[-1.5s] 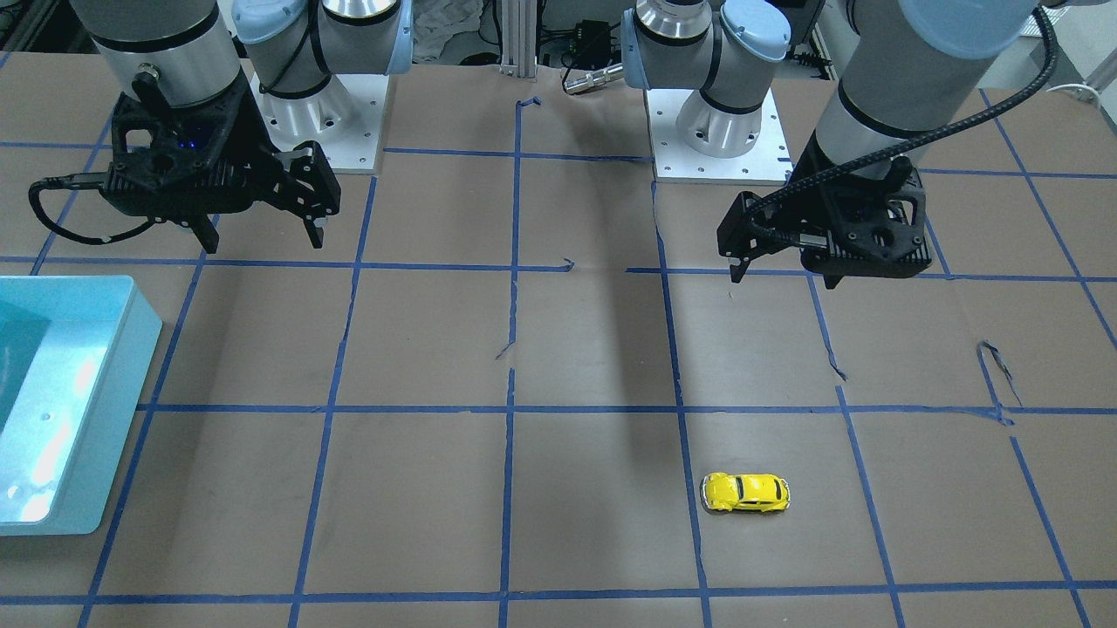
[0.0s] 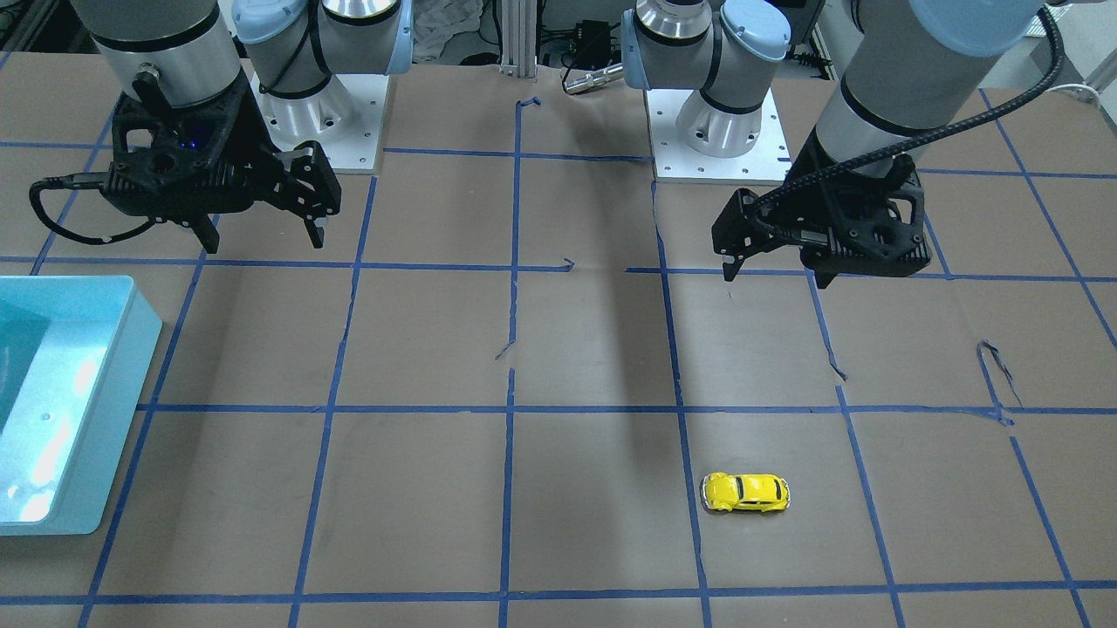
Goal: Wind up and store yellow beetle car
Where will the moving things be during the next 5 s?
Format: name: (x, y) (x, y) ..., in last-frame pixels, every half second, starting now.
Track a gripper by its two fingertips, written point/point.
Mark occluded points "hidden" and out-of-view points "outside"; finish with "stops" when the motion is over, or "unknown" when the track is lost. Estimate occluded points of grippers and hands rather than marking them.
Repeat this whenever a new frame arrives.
robot's left gripper: (813, 281)/(730, 275) (823, 282)/(740, 277) (828, 285)/(746, 282) (823, 291)/(742, 288) (824, 292)/(743, 289) (825, 291)/(745, 293) (813, 286)/(733, 286) (809, 289)/(730, 289) (811, 303)/(739, 321) (803, 346)/(752, 387) (803, 379)/(768, 431)

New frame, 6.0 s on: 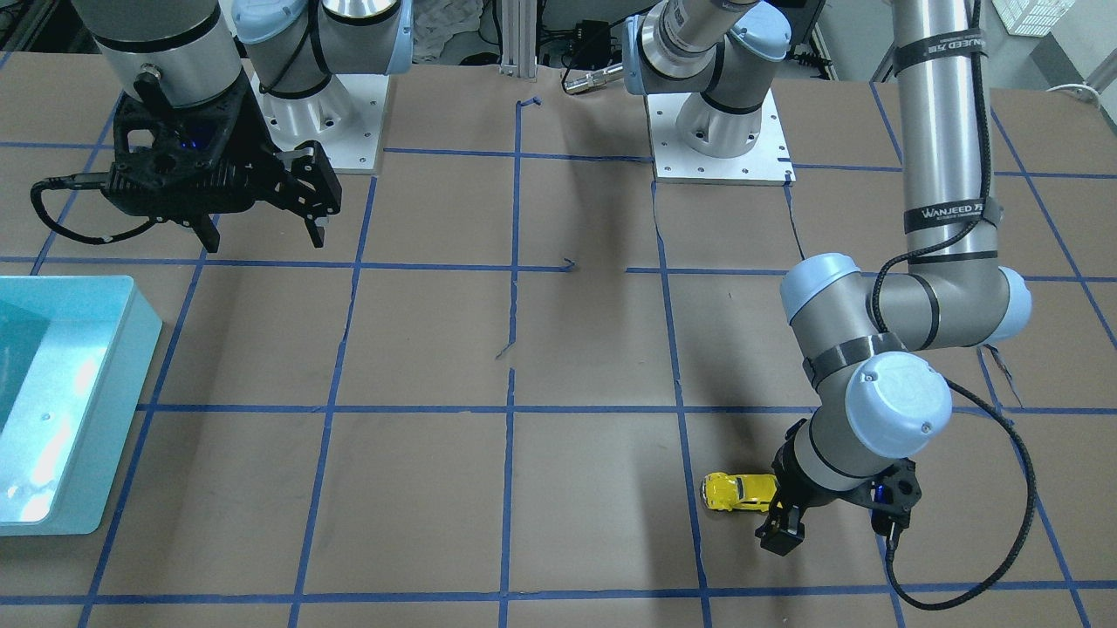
yellow beetle toy car: (745, 492) (745, 493) (744, 493) (743, 491) (741, 483) (739, 475) (745, 472) (756, 473) (770, 473) (783, 473) (782, 475)
robot's left gripper: (778, 469)/(765, 531) (770, 468)/(761, 532) (762, 465)/(758, 526) (758, 476)/(756, 509) (755, 460)/(754, 493) (749, 455)/(747, 486) (757, 455)/(756, 487) (774, 456)/(774, 488) (788, 456)/(788, 488) (800, 456)/(801, 487) (807, 458)/(809, 490)

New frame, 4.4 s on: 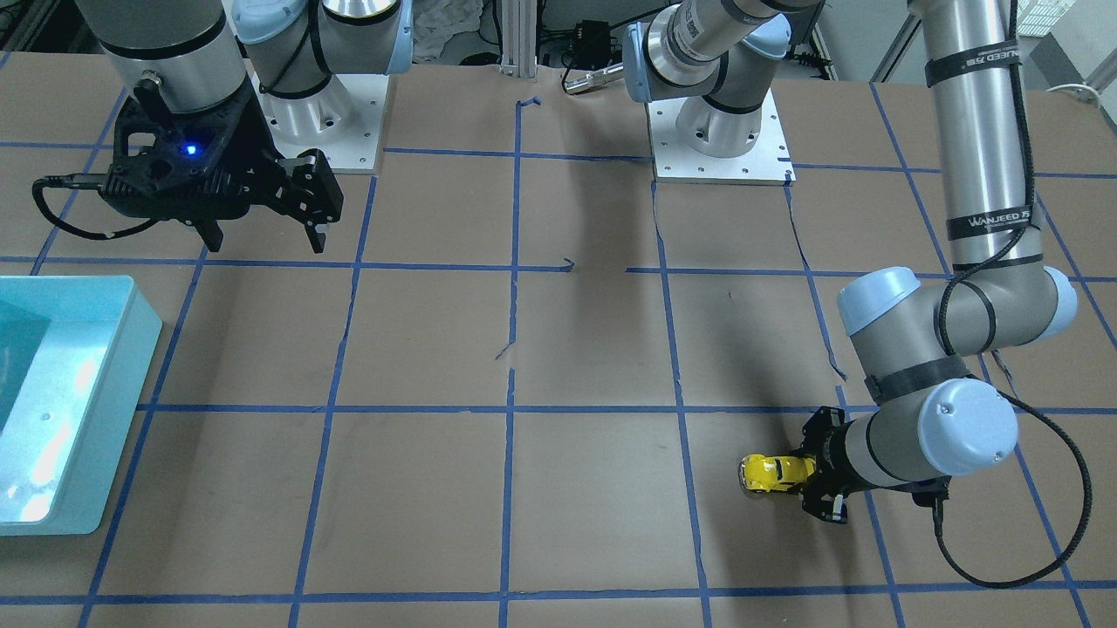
yellow beetle toy car: (780, 473) (791, 474) (739, 475) (679, 475) (512, 473) (412, 472) (375, 472) (344, 471) stops
robot's left gripper: (796, 456)/(796, 488) (806, 456)/(807, 488) (813, 449)/(820, 510) (820, 429)/(824, 497) (858, 411)/(830, 470) (840, 337)/(768, 362) (815, 285)/(733, 294) (830, 295)/(742, 294) (807, 295)/(721, 296) (817, 279)/(731, 279) (813, 273)/(729, 273)
robot's right gripper: (317, 246)/(223, 245) (317, 246)/(223, 245) (317, 246)/(223, 245) (317, 246)/(223, 245) (316, 247)/(223, 245) (316, 246)/(222, 245) (314, 246)/(221, 246) (310, 249)/(216, 248) (318, 311)/(226, 318) (337, 362)/(262, 405) (345, 392)/(310, 456)

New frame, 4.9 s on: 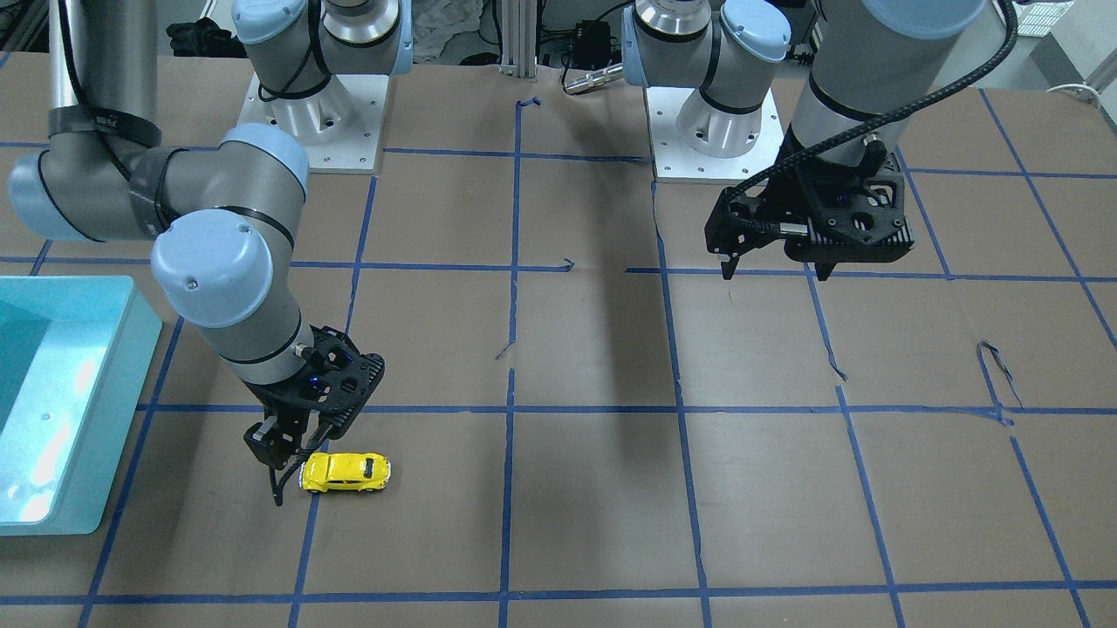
yellow beetle toy car: (344, 471) (345, 471) (345, 471) (345, 471) (339, 471) (293, 461) (183, 434) (73, 406) (9, 390) (23, 393) (29, 395)
robot's right gripper: (346, 390)/(303, 451) (340, 407)/(330, 474) (343, 427)/(340, 492) (352, 433)/(344, 498) (354, 449)/(350, 485) (328, 446)/(322, 479) (178, 419)/(163, 455) (10, 390)/outside (4, 376)/outside (28, 380)/(21, 411) (24, 369)/(6, 423)

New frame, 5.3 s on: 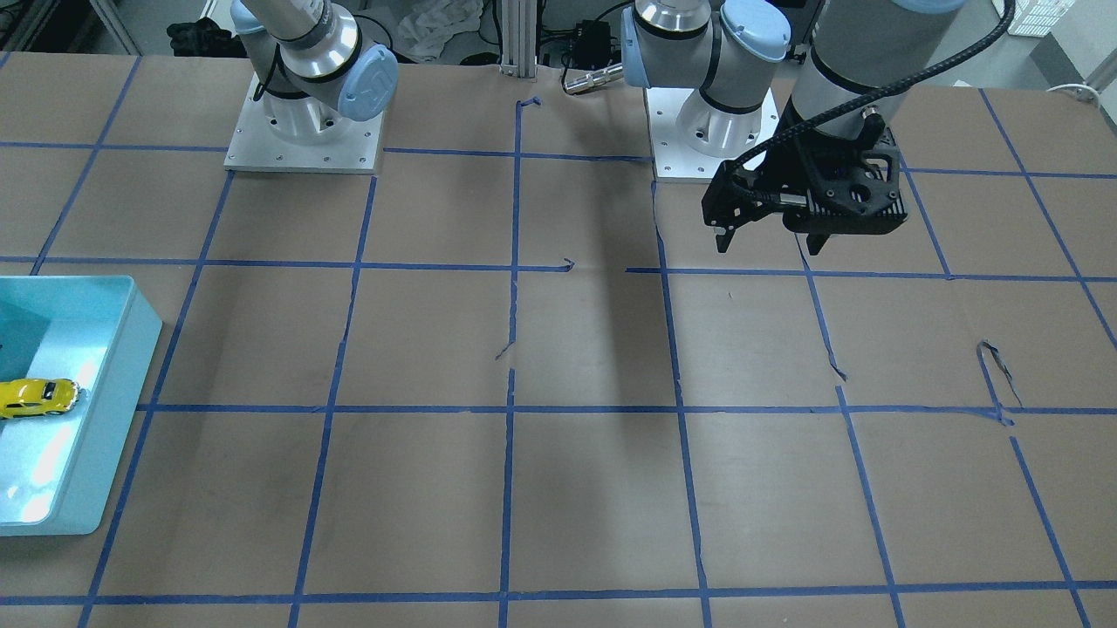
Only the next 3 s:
robot's right gripper: outside outside (83, 246)/outside (267, 229)/(176, 275) (342, 206)/(247, 230) (328, 206)/(229, 218) (304, 212)/(203, 218)

